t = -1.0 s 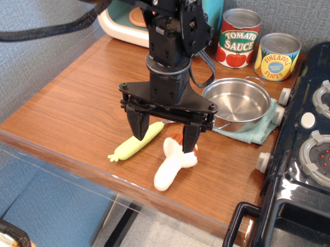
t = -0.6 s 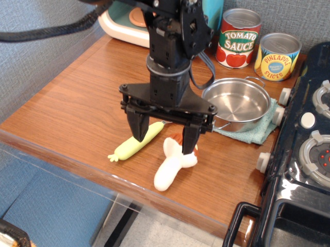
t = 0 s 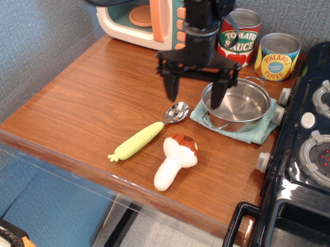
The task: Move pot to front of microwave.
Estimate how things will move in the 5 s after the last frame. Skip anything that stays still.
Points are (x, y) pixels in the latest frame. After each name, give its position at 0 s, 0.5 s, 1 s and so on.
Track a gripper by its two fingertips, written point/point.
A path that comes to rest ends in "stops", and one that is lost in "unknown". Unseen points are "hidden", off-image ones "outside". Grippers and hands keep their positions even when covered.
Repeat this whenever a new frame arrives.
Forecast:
silver metal pot: (236, 104) (236, 104) (238, 104) (249, 97) (250, 86) (239, 102) (239, 102) (240, 102) (242, 103) (208, 82) (155, 59)
light blue cloth: (236, 115) (236, 115) (238, 115) (238, 115) (234, 111) (224, 111) (224, 111) (224, 111) (225, 111) (222, 111) (222, 111)
black robot gripper: (172, 100)/(214, 108) (191, 95)/(227, 101) (201, 101)/(222, 105) (209, 100)/(221, 99) (209, 86)/(223, 84) (197, 93)/(225, 97) (190, 97)/(226, 103) (197, 98)/(219, 102) (205, 98)/(213, 99) (177, 72)/(186, 73) (122, 50)/(130, 50)

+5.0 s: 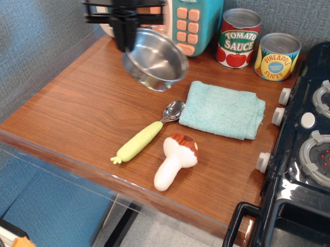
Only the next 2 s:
silver metal pot: (155, 59) (127, 65) (117, 67) (113, 64) (110, 69)
black robot gripper: (122, 50)/(130, 50) (95, 60)/(103, 60) (85, 65)/(93, 64) (80, 62)/(93, 63) (75, 60)/(108, 62)

